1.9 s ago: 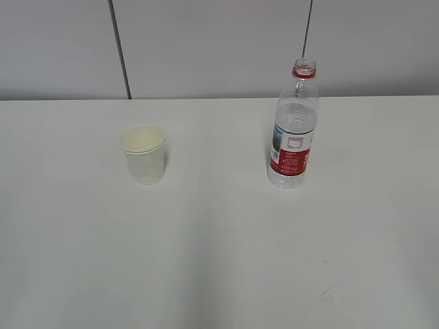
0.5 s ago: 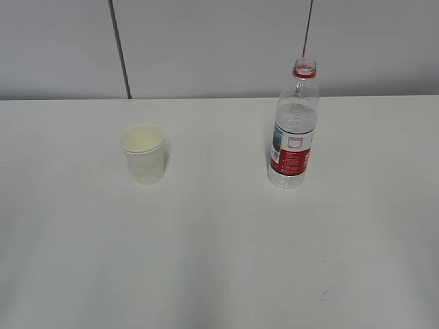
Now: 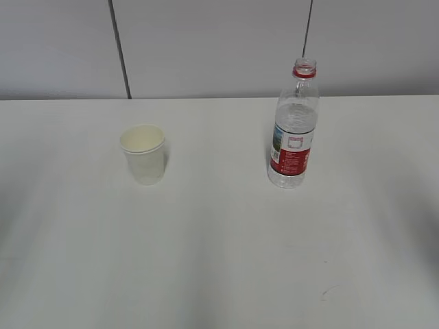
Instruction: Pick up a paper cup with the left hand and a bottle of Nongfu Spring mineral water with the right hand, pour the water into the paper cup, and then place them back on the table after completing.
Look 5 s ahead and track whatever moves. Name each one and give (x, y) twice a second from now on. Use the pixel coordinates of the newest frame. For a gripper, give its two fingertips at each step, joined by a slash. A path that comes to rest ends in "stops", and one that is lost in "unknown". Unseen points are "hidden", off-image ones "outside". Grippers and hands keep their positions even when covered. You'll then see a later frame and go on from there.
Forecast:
robot's left gripper: outside outside (4, 130)/(20, 132) (51, 174)/(65, 178) (63, 172)/(86, 181) (107, 163)/(138, 176) (131, 155)/(159, 167) (141, 140)/(167, 149) (145, 142)/(164, 148) stops
robot's right gripper: outside outside (408, 120)/outside (367, 121)/(406, 110) (366, 116)/(405, 105) (366, 102)/(405, 91) (366, 102)/(404, 91) (366, 102)/(404, 91) (366, 102)/(405, 91) (358, 116)/(395, 106) (329, 145)/(364, 139)

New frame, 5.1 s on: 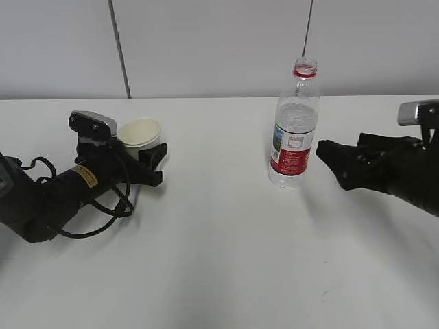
white paper cup: (141, 147) (141, 147) (141, 147) (141, 147) (150, 153) (171, 163) (200, 175) (219, 175) (228, 179) (235, 184) (237, 185)
clear water bottle with red label: (294, 128) (294, 128) (294, 127) (294, 127) (295, 126) (296, 125) (295, 125) (297, 122) (300, 123) (304, 124) (306, 122)
robot's left gripper: (146, 142)/(164, 148) (146, 142)/(164, 148) (146, 142)/(164, 148) (146, 141)/(164, 148) (153, 144)/(169, 152) (178, 155)/(193, 165) (208, 168)/(222, 180) (227, 168)/(242, 181) (243, 177)/(258, 192) stops
robot's right gripper: (324, 147)/(358, 141) (301, 148)/(331, 140) (283, 142)/(311, 133) (274, 140)/(300, 131) (277, 139)/(295, 133) (279, 138)/(296, 132) (280, 140)/(297, 131) (286, 140)/(301, 124) (288, 143)/(300, 122) (292, 140)/(301, 117) (298, 131)/(305, 107)

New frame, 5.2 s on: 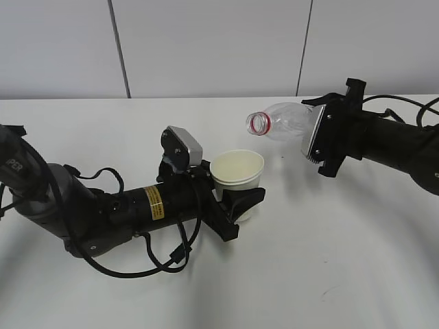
clear water bottle with red label: (306, 121) (306, 118) (306, 115) (305, 113) (305, 111) (305, 109) stops
robot's right gripper: (300, 129)/(307, 105) (304, 124)/(309, 100) (304, 119)/(309, 95) (306, 116)/(310, 92) (306, 113)/(310, 90) stops

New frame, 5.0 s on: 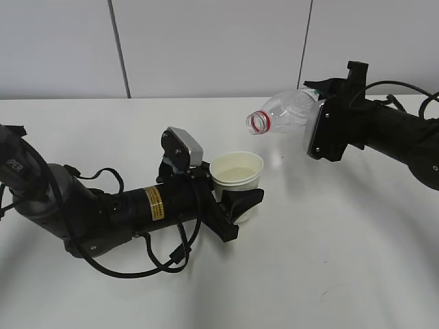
white paper cup: (236, 187) (234, 184) (233, 183) (230, 180) (219, 173) (194, 160) (157, 146) (128, 141) (121, 142) stops
clear water bottle with red label: (307, 107) (309, 104) (313, 99) (316, 92) (318, 89) (319, 91) (320, 93) (319, 93) (316, 95) stops
robot's left gripper: (244, 179)/(259, 194) (242, 176)/(257, 190) (241, 175)/(256, 189) (241, 175)/(256, 189) (229, 165)/(244, 177) (205, 153)/(219, 163) (164, 139)/(179, 148) (132, 133)/(149, 140) (126, 137)/(143, 143) (125, 137)/(143, 143) (118, 139)/(142, 147)
robot's right gripper: (305, 110)/(311, 86) (304, 112)/(312, 88) (301, 110)/(316, 90) (299, 105)/(318, 95) (299, 103)/(318, 100) (299, 105)/(318, 103) (300, 108)/(319, 105) (300, 108)/(319, 105) (296, 111)/(315, 107) stops

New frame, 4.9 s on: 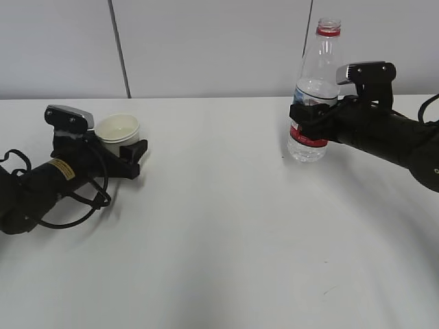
clear water bottle with red label: (316, 95) (316, 95) (313, 104) (310, 114) (310, 117) (310, 117) (310, 120) (310, 122) (312, 122) (309, 123) (301, 126)
robot's left gripper: (119, 135)/(143, 143) (107, 153)/(132, 160) (91, 156)/(118, 162) (90, 155)/(118, 161) (90, 155)/(118, 161) (91, 155)/(118, 161) (91, 151)/(119, 158) stops
robot's right gripper: (296, 111)/(315, 107) (297, 111)/(315, 107) (295, 124)/(313, 121) (292, 128)/(310, 126) (291, 129)/(312, 125) (287, 133)/(315, 127) (288, 140)/(315, 133) (297, 143)/(325, 136) (299, 143)/(326, 137) (294, 143)/(324, 135) (288, 152)/(312, 142)

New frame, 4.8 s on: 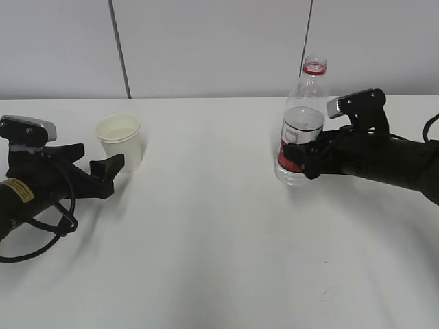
robot's left gripper: (90, 151)/(118, 158) (91, 151)/(118, 158) (92, 152)/(119, 159) (90, 161)/(117, 168) (74, 147)/(103, 154) (39, 164)/(70, 166) outside/(28, 210) outside outside outside outside
robot's right gripper: (288, 151)/(314, 140) (289, 155)/(313, 145) (293, 165)/(317, 156) (318, 160)/(346, 150) (350, 153)/(383, 146) (395, 161)/(436, 158) (435, 195)/outside outside outside outside outside

